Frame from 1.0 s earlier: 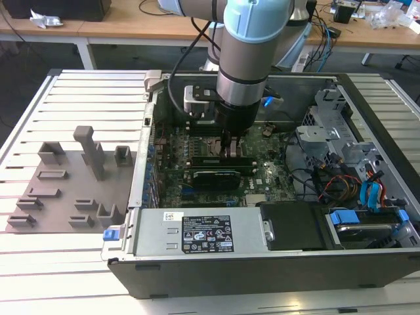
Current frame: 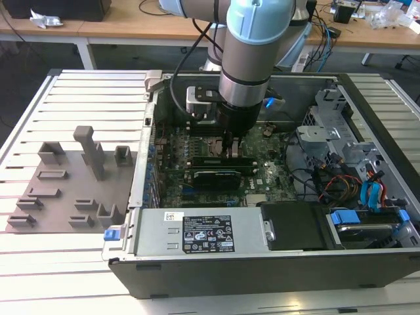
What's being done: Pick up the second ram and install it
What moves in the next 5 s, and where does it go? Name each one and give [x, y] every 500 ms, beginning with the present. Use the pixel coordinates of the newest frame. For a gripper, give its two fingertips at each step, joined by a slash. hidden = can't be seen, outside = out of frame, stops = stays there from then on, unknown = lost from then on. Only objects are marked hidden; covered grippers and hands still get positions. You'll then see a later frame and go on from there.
robot gripper: [228, 161]/[227, 153] [228, 160]/[227, 153] [228, 159]/[227, 154] [228, 158]/[228, 155] [230, 157]/[230, 155] [235, 157]/[235, 155] [241, 157]/[241, 155] [246, 157]/[246, 155] [248, 157]/[248, 155] [243, 156]/[243, 154] [217, 157]/[217, 155]

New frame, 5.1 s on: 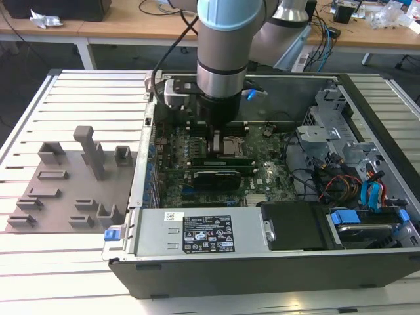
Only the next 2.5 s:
robot gripper: [211, 157]/[211, 156] [210, 159]/[210, 157] [214, 159]/[214, 157] [226, 159]/[226, 157] [230, 149]/[230, 147] [232, 142]/[232, 140]

